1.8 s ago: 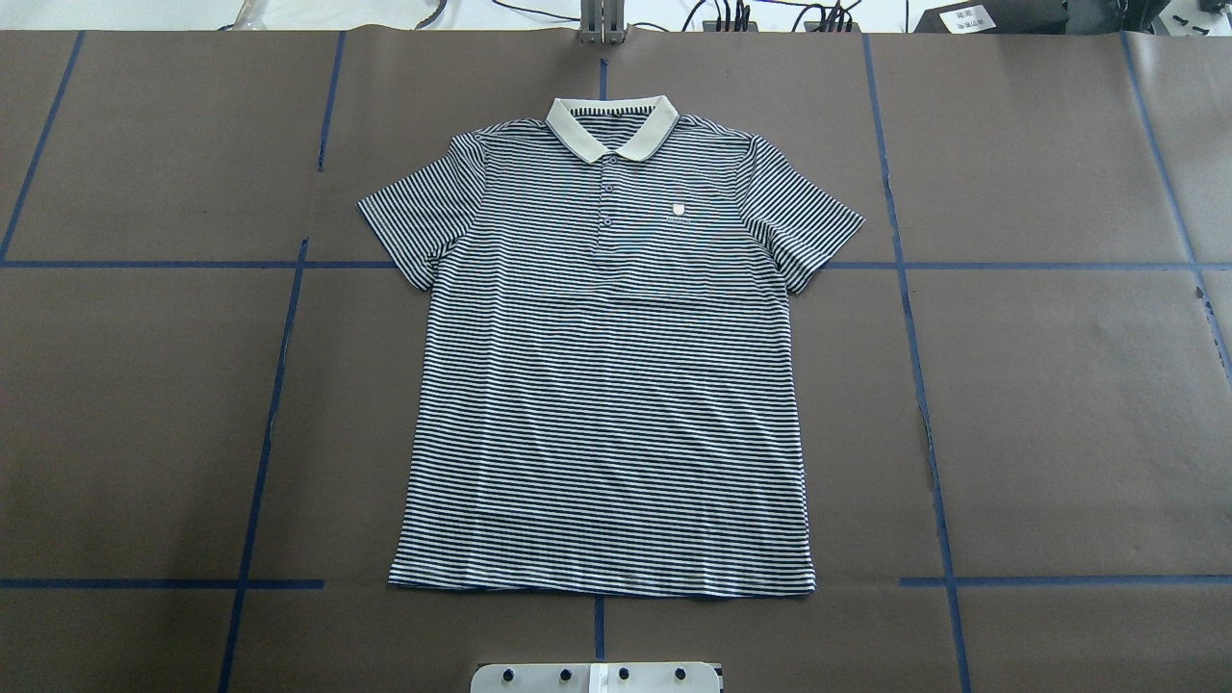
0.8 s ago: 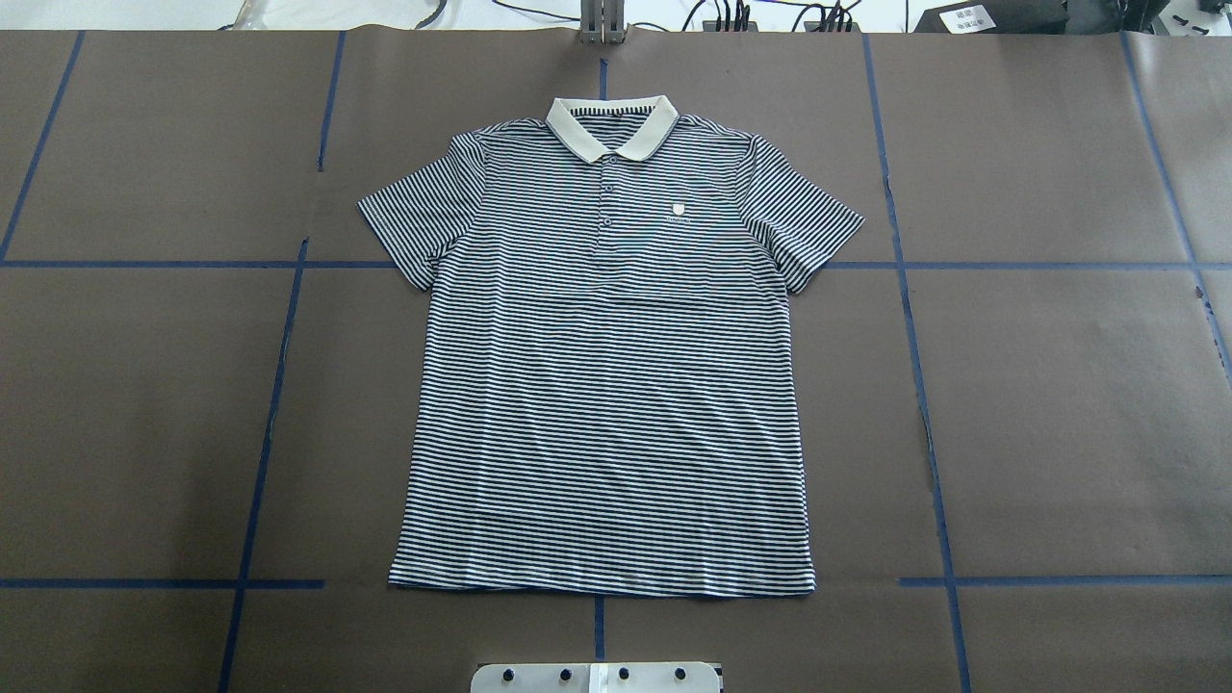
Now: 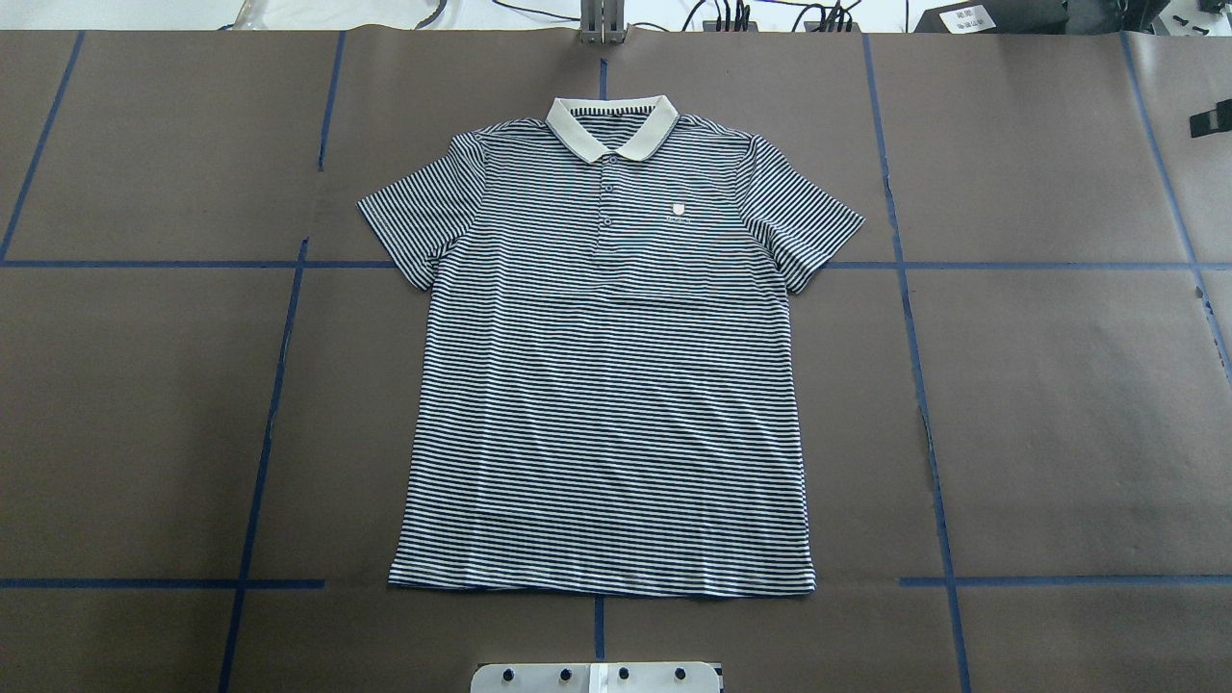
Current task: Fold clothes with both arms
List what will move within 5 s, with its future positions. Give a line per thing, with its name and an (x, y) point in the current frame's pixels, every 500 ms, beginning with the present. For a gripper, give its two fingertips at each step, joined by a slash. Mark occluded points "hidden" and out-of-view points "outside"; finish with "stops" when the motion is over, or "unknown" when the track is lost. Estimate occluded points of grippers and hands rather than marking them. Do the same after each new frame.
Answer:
robot's right gripper: (1184, 126)/outside (940, 119)/(1010, 117) (871, 167)/(908, 166) (861, 199)/(890, 197) (855, 214)/(883, 212) (842, 212)/(868, 211) (838, 217)/(864, 215) (842, 219)/(867, 217) (848, 220)/(862, 219) (835, 204)/(835, 204) (743, 194)/(743, 194)

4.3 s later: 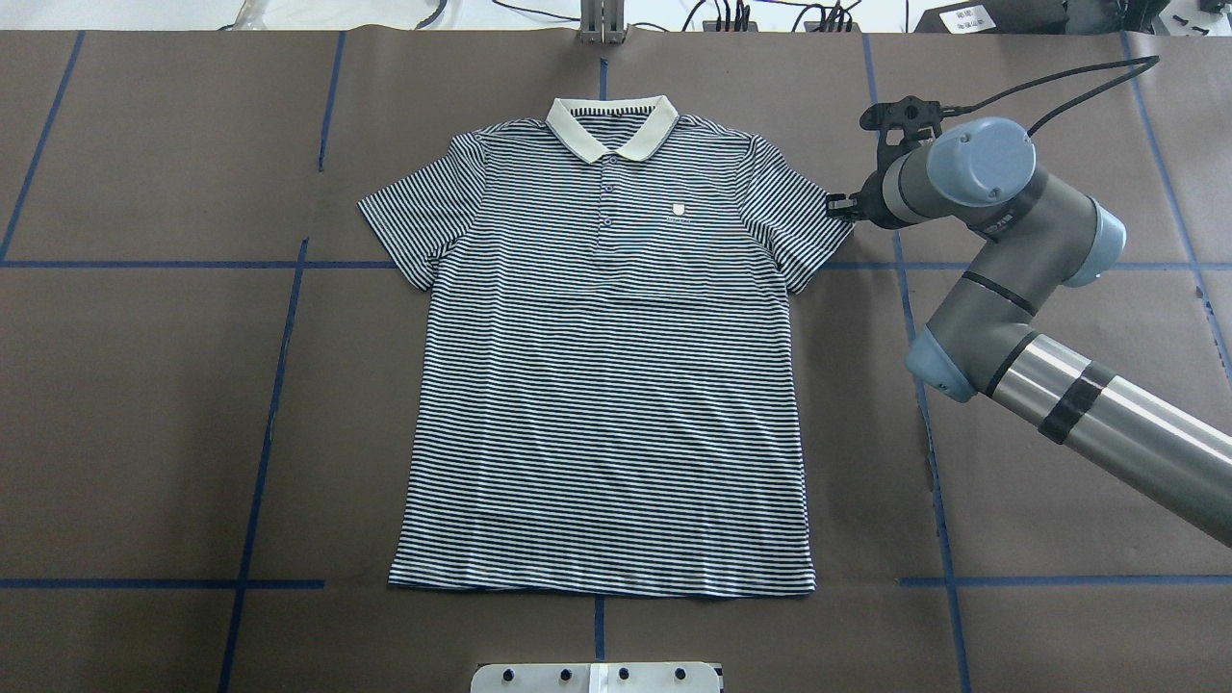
robot's left gripper: outside outside outside outside outside outside (51, 78)/(104, 118) (228, 118)/(285, 131) (316, 150)/(353, 151) (340, 178)/(376, 180) (349, 191)/(382, 193)
robot's right gripper: (848, 214)/(848, 214) (782, 192)/(783, 192) (699, 193)/(699, 193) (673, 194)/(673, 194) (650, 192)/(668, 196) (664, 152)/(730, 159) (742, 103)/(814, 106) (855, 80)/(925, 73) (918, 96)/(987, 87) (927, 103)/(996, 94) (931, 107)/(1000, 98)

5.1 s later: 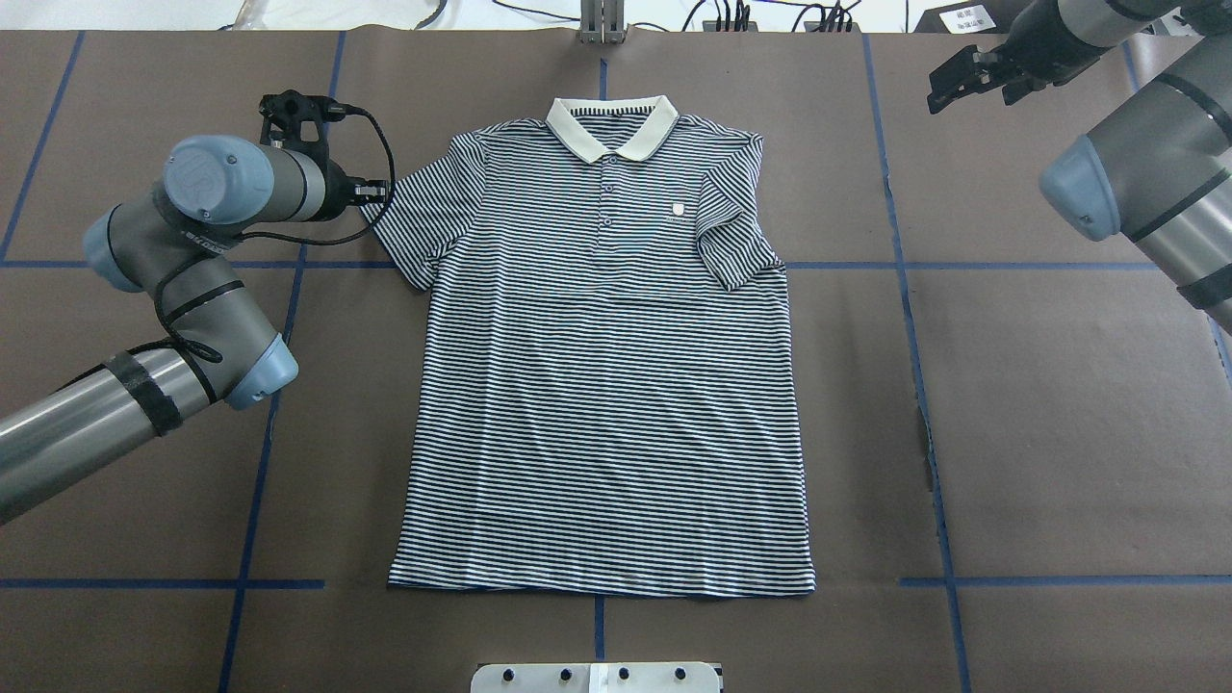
robot's left gripper: (351, 194)/(383, 195) (354, 203)/(385, 204) (363, 205)/(384, 206) (387, 198)/(388, 198) (444, 193)/(445, 193) (507, 187)/(508, 187) (528, 193)/(529, 193) (536, 207)/(554, 207) (503, 212)/(571, 220) (453, 258)/(524, 271) (450, 366)/(520, 381)
robot's right gripper: (932, 107)/(1001, 98) (933, 108)/(1002, 99) (934, 108)/(1003, 100) (934, 109)/(1004, 100) (935, 110)/(1004, 101) (934, 110)/(1004, 102) (936, 112)/(1006, 104) (937, 113)/(1006, 106) (905, 118)/(976, 115) (777, 225)/(849, 232) (738, 418)/(813, 425)

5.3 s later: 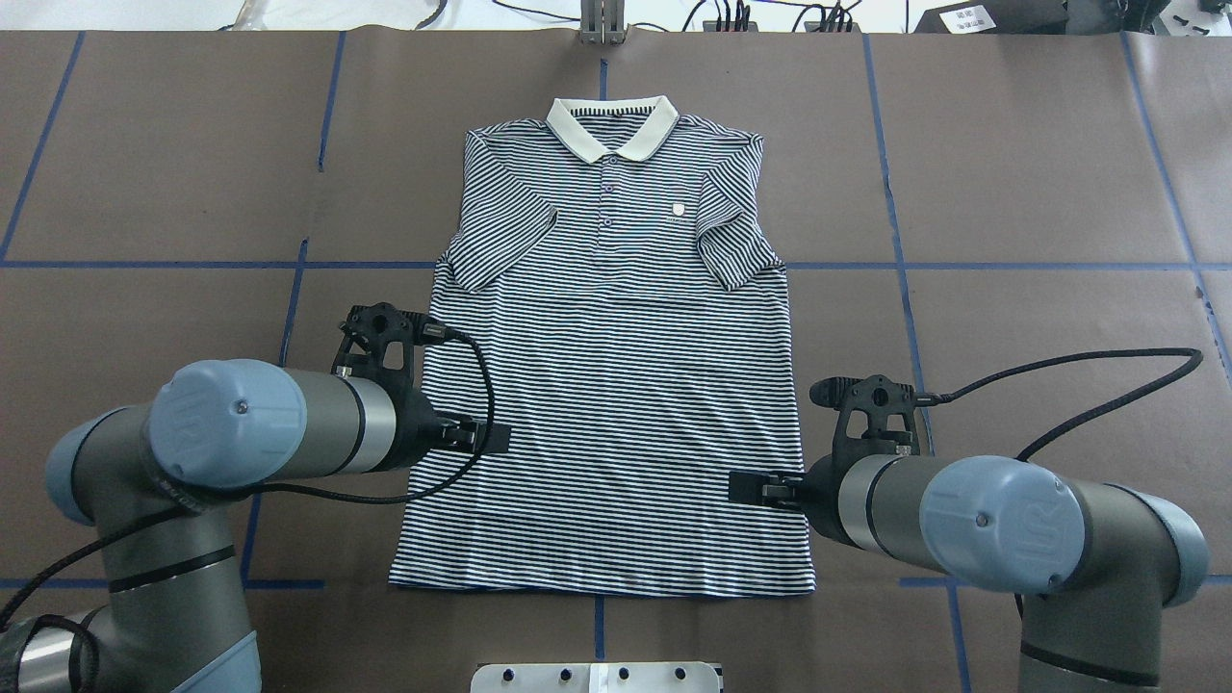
robot's left gripper: (429, 420)/(501, 433) (383, 519)/(452, 527) (384, 566)/(431, 568) (387, 575)/(428, 577) (388, 578)/(423, 578) (396, 578)/(414, 578) (405, 577)/(406, 577) (413, 578)/(414, 578) stops
robot's right gripper: (741, 481)/(817, 486) (752, 508)/(828, 511) (753, 507)/(830, 510) (757, 507)/(833, 510) (759, 507)/(836, 511) (760, 507)/(836, 511) (760, 513)/(835, 519) (776, 558)/(822, 573) (782, 570)/(829, 587) stops

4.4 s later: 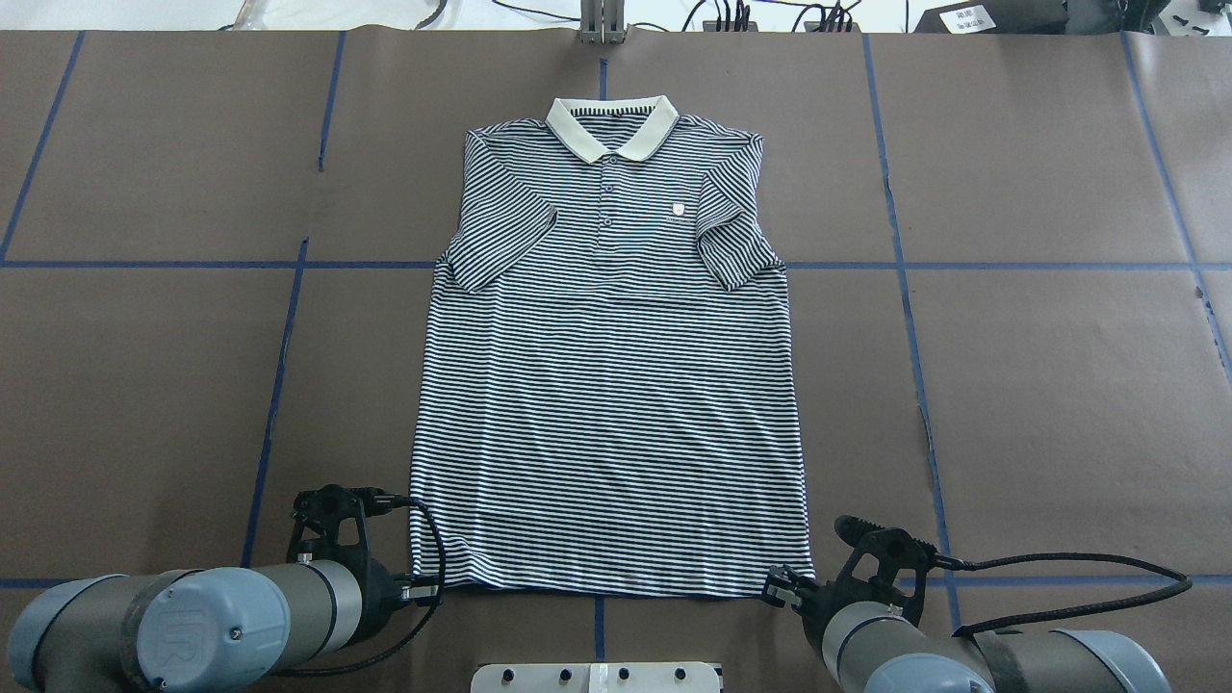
striped polo shirt: (608, 356) (608, 356) (608, 356) (612, 354) (617, 395) (616, 416) (610, 389) (608, 333) (606, 323) stops
robot's left gripper: (420, 581)/(421, 581) (420, 582)/(422, 582) (421, 582)/(422, 582) (429, 583)/(430, 583) (413, 619)/(414, 619) (378, 622)/(379, 622) (373, 471)/(374, 471) (385, 328)/(387, 328) (403, 236)/(404, 236) (410, 208)/(411, 208) (406, 212)/(407, 213)
robot's right gripper: (784, 573)/(825, 587) (787, 575)/(822, 587) (787, 575)/(806, 582) (801, 557)/(803, 558) (838, 559)/(840, 560) (894, 585)/(896, 586) (852, 478)/(853, 478) (821, 312)/(822, 313) (769, 243)/(770, 244) (762, 221)/(763, 222) (775, 216)/(776, 217)

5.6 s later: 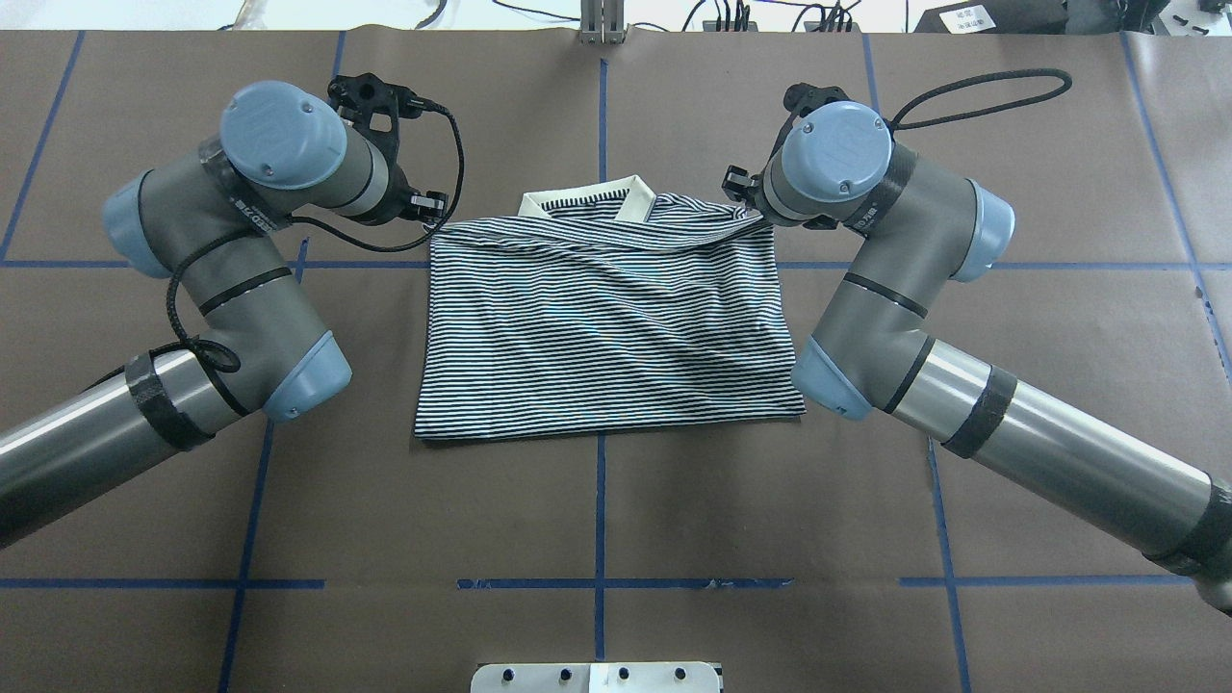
robot's left gripper: (394, 211)/(427, 217) (359, 266)/(428, 282) (396, 391)/(448, 395) (419, 423)/(449, 425) (426, 425)/(439, 426) (419, 413)/(420, 413) (379, 351)/(381, 351) (349, 333)/(409, 349) (349, 330)/(415, 349) (337, 328)/(405, 345) (338, 328)/(405, 345)
robot's right gripper: (754, 206)/(781, 216) (732, 198)/(799, 214) (735, 199)/(803, 214) (736, 200)/(803, 214) (736, 200)/(804, 215) (738, 198)/(806, 213) (742, 195)/(809, 210) (749, 186)/(817, 202) (752, 186)/(820, 200) (765, 181)/(834, 190) (770, 182)/(839, 190)

